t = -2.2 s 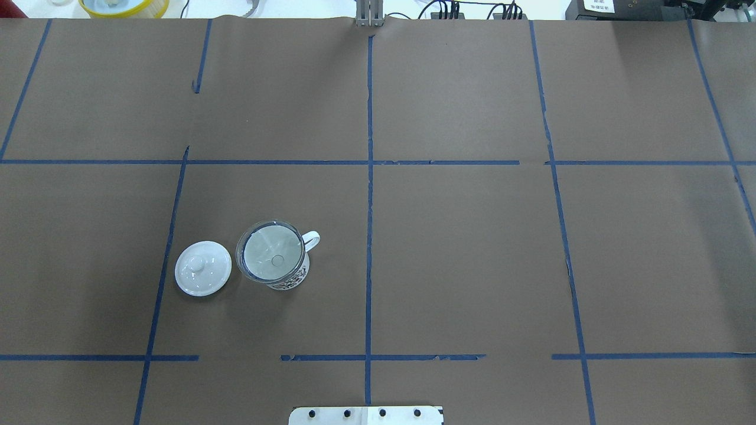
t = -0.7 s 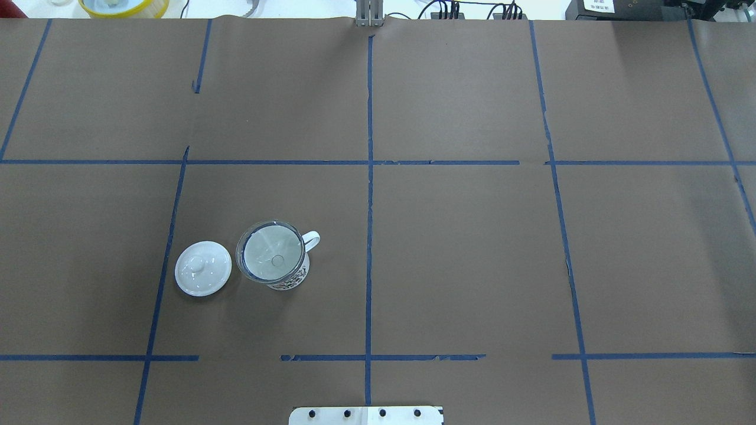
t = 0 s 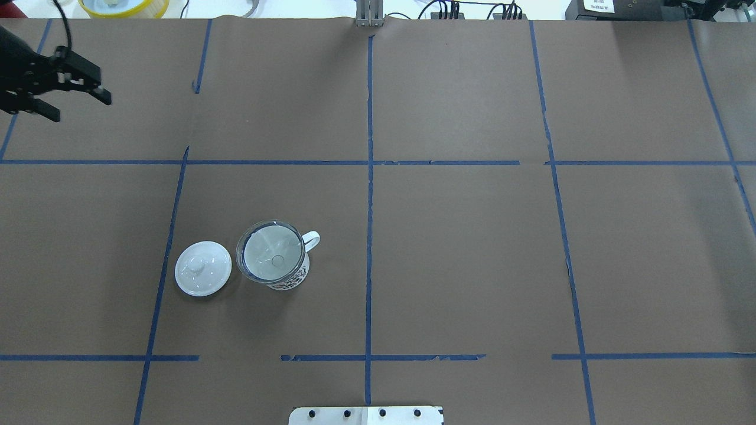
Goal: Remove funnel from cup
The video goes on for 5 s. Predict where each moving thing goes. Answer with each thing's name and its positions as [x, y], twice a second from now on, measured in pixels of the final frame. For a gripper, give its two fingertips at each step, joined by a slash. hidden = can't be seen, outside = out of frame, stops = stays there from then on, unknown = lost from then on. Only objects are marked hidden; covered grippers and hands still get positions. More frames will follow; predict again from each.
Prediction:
clear glass funnel: [272, 253] [272, 253] [272, 253] [272, 253] [271, 253] [269, 253] [264, 244] [250, 194] [224, 125] [225, 86] [226, 66]
robot's left gripper: [64, 119]/[113, 104] [182, 158]/[234, 143] [249, 228]/[300, 216] [266, 253]/[311, 245] [277, 249]/[313, 243] [298, 247]/[301, 246] [298, 242]/[300, 241] [291, 183]/[293, 183] [259, 107]/[261, 106] [253, 63]/[254, 62] [242, 36]/[243, 35]

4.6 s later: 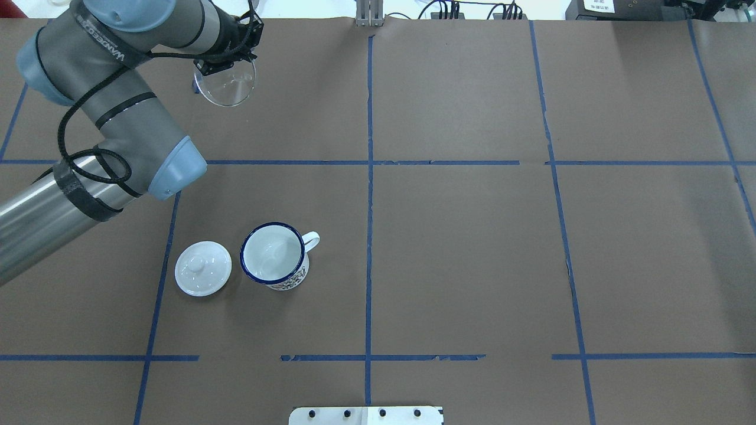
clear glass funnel: [226, 80] [226, 61] [238, 76] [246, 86] stops
robot's left gripper: [250, 56]/[252, 55] [241, 34]/[242, 33] [253, 56]/[254, 55] [260, 68]/[261, 67] [254, 77]/[272, 59] [246, 90]/[282, 68] [204, 121]/[251, 104] [174, 170]/[224, 154] [173, 236]/[220, 223] [172, 271]/[217, 258] [184, 269]/[225, 258]

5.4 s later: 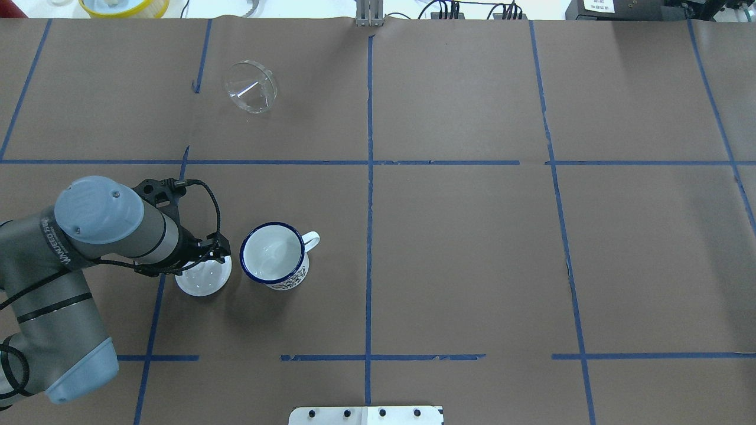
white round lid with knob: [203, 268] [207, 266] [201, 260] [214, 246] [243, 238] [258, 241] [262, 244] [266, 247] stops
robot's left gripper: [183, 270]/[221, 260] [195, 267]/[213, 262] [192, 262]/[209, 257] [198, 245]/[218, 239] [232, 232]/[251, 226] [247, 238]/[266, 233] [254, 240]/[273, 234] [256, 244]/[275, 238] stops

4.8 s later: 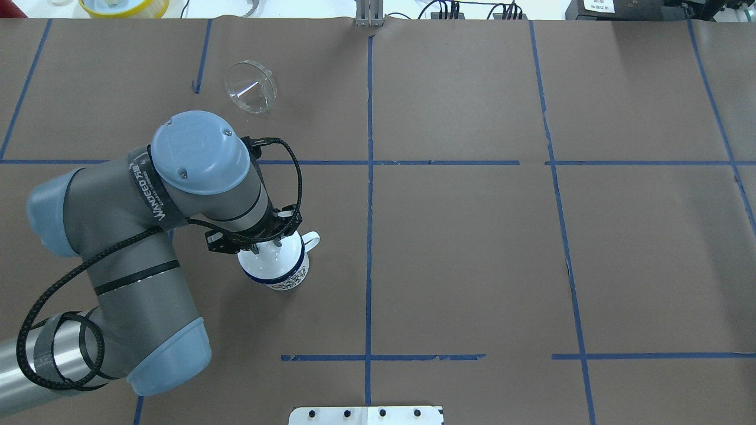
robot's left gripper: [258, 248]/[277, 243] [257, 249]/[277, 243] [240, 253]/[290, 237] [216, 219]/[270, 207] [129, 139]/[186, 137] outside/[38, 88] outside outside outside outside outside

